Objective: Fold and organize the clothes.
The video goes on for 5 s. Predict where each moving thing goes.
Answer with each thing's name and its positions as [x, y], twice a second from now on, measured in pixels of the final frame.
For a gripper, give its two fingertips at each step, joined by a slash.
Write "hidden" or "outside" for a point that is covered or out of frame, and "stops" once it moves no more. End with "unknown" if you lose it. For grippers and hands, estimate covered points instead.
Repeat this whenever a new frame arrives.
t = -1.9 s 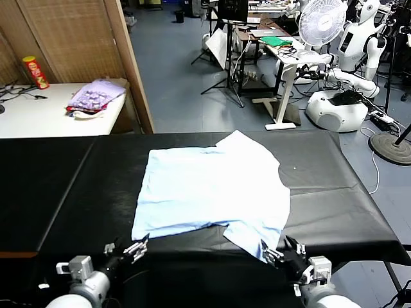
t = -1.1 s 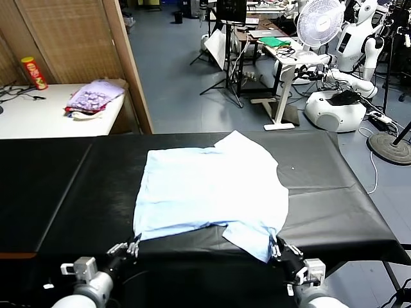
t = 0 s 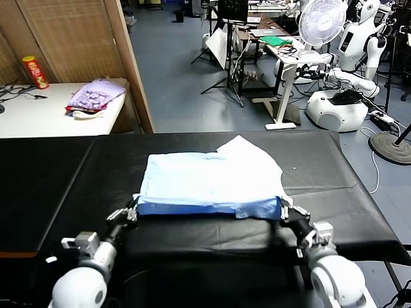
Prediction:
light blue T-shirt: [215, 181] [213, 178] [214, 178] [215, 178] [214, 184] [210, 198] [209, 201] stops
robot's left gripper: [139, 196]/[141, 196] [140, 186]/[143, 186] [132, 201]/[155, 202] [138, 209]/[149, 209] [134, 217]/[136, 217] [121, 237]/[128, 237] [103, 205]/[130, 206] [121, 177]/[143, 176] [128, 174]/[147, 172] [141, 175]/[143, 175] [144, 170]/[145, 170]
robot's right gripper: [274, 188]/[272, 188] [269, 185]/[265, 186] [289, 196]/[266, 201] [281, 208]/[278, 208] [283, 221]/[281, 222] [288, 232]/[274, 235] [297, 183]/[272, 187] [267, 151]/[246, 155] [255, 152]/[236, 156] [244, 158]/[235, 160] [243, 154]/[242, 154]

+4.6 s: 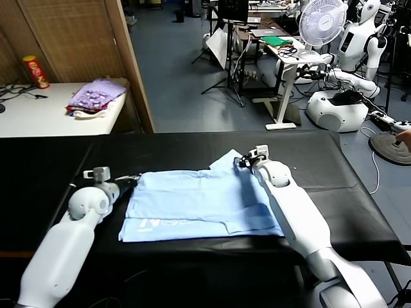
light blue T-shirt: [209, 201] [208, 202] [206, 202] [206, 207] [206, 213] [206, 215] [205, 216] [205, 216] [204, 215] [205, 212] [207, 211]
robot's left gripper: [142, 174]/[144, 174] [142, 169]/[144, 169] [133, 172]/[135, 172] [132, 186]/[134, 187] [131, 205]/[133, 206] [128, 212]/[131, 213] [114, 205]/[139, 209] [126, 198]/[147, 198] [132, 197]/[135, 197] [125, 193]/[127, 193] [111, 192]/[131, 191]
robot's right gripper: [241, 158]/[237, 159] [244, 152]/[243, 152] [256, 158]/[255, 159] [264, 179]/[262, 180] [264, 194]/[262, 195] [268, 200]/[259, 203] [285, 181]/[262, 185] [276, 182]/[255, 185] [264, 184]/[262, 185] [271, 185]/[268, 185] [284, 181]/[264, 183]

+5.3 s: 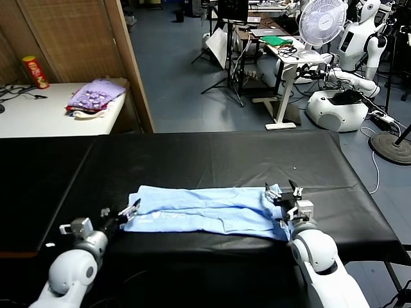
light blue T-shirt: [207, 211] [186, 209] [164, 206] [153, 205] [172, 205] [175, 205] [176, 206] [176, 207] [176, 207] [174, 207] [155, 204]
robot's left gripper: [121, 203]/[142, 201] [138, 211]/[145, 210] [108, 201]/[110, 201] [103, 189]/[106, 189] [175, 192]/[177, 192] [193, 192]/[195, 192] [182, 189]/[204, 193] [132, 195]/[155, 195] [136, 201]/[153, 196] [145, 200]/[151, 195] [129, 199]/[131, 199]
robot's right gripper: [287, 180]/[263, 182] [287, 177]/[262, 179] [289, 175]/[264, 177] [289, 178]/[264, 180] [291, 180]/[266, 182] [286, 182]/[261, 184] [258, 180]/[236, 185] [224, 186]/[203, 197] [222, 177]/[200, 184] [231, 173]/[208, 179] [247, 179]/[223, 184]

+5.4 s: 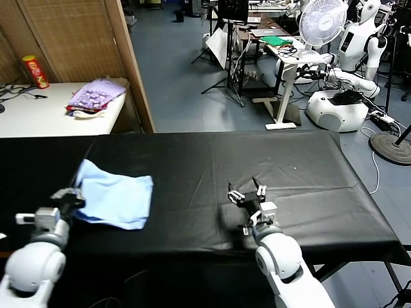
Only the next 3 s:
light blue T-shirt: [114, 197] [131, 199] [149, 200] [167, 202] [178, 198] [182, 197] [182, 197]
robot's left gripper: [86, 183]/[89, 183] [113, 173]/[116, 173] [189, 184]/[201, 187] [172, 178]/[197, 183] [146, 183]/[172, 185] [128, 198]/[154, 199] [110, 230]/[137, 230]
robot's right gripper: [250, 179]/[226, 183] [254, 182]/[230, 185] [238, 193]/[215, 199] [210, 199]/[192, 202] [207, 191]/[205, 192] [238, 184]/[218, 194] [273, 215]/[247, 223]

